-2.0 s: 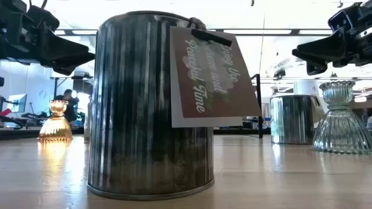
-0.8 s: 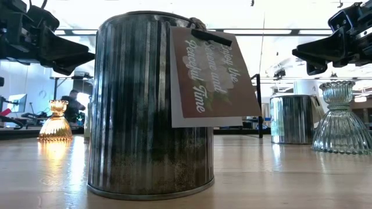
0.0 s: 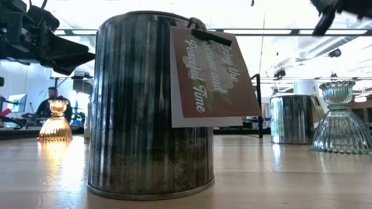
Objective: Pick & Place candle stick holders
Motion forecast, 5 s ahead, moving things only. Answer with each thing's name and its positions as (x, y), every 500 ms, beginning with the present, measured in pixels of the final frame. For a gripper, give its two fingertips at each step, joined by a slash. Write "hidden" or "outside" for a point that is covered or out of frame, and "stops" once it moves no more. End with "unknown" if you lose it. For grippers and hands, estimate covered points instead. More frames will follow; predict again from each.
robot's right gripper: outside outside (298, 12)/(299, 14) (308, 32)/(314, 36) (308, 70)/(329, 73) (289, 90)/(313, 92) (283, 96)/(305, 99) (281, 96)/(303, 99) (292, 108)/(313, 109) (284, 115)/(304, 118) (281, 115)/(300, 116)

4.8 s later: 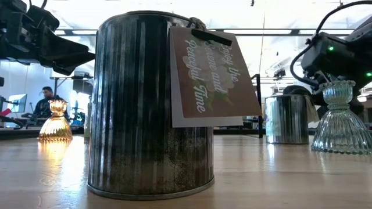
amber glass candlestick holder: hidden hidden hidden hidden (297, 125) hidden hidden (276, 68) (251, 33) hidden hidden
robot's right gripper: (287, 119)/(307, 120) (281, 117)/(301, 118) (283, 120)/(299, 121) (283, 122)/(296, 122) (281, 118)/(288, 118) (278, 114)/(284, 115) (275, 102)/(282, 102) (271, 51)/(276, 53) (234, 34)/(238, 36) (216, 59)/(219, 61) (215, 72)/(219, 74)

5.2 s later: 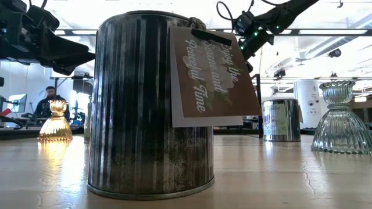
robot's right gripper: (216, 76)/(219, 77) (216, 81)/(220, 82) (218, 80)/(222, 82) (216, 79)/(223, 81) (216, 74)/(225, 77) (219, 56)/(229, 60) outside/(244, 8) outside outside outside outside

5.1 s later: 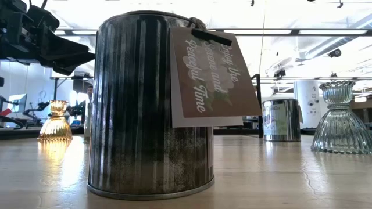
clear glass candlestick holder: (341, 118) (341, 118) (341, 118) (341, 118) (341, 118) (340, 118) (337, 118) (327, 112) (290, 84) (254, 55) (231, 38)
robot's right gripper: outside/(310, 1) (353, 12)/(336, 33) (352, 22)/(338, 39) outside outside (361, 104)/(356, 113) (327, 103)/(328, 112) (315, 119)/(318, 124) (297, 85)/(296, 90) (241, 37)/(244, 44) (207, 38)/(211, 42)

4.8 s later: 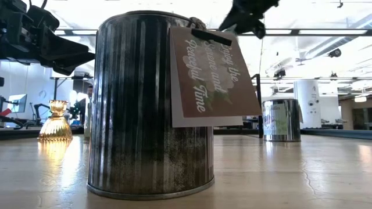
robot's right gripper: (219, 30)/(222, 35) (190, 45)/(193, 47) (193, 49)/(194, 51) (195, 58)/(194, 59) (191, 68)/(191, 70) (194, 77)/(194, 78) (194, 79)/(194, 81) (193, 80)/(193, 82) (195, 81)/(196, 83) (196, 82)/(196, 84) (195, 77)/(196, 81)

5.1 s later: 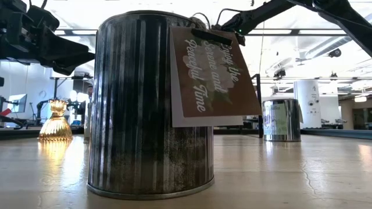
robot's left gripper: (93, 56)/(85, 49) (93, 56)/(85, 49) (93, 56)/(85, 49) (93, 56)/(85, 49) (93, 56)/(85, 49) (93, 56)/(85, 49) (93, 56)/(85, 49) (93, 56)/(85, 49) (93, 56)/(85, 49) (94, 45)/(87, 37) outside
robot's right gripper: (194, 75)/(195, 79) (198, 65)/(201, 70) (213, 33)/(215, 43) outside/(243, 9) (260, 4)/(258, 24) (299, 21)/(295, 30) (310, 22)/(309, 24) (292, 32)/(291, 33) (290, 44)/(290, 44) (289, 55)/(289, 56) (290, 55)/(289, 56)

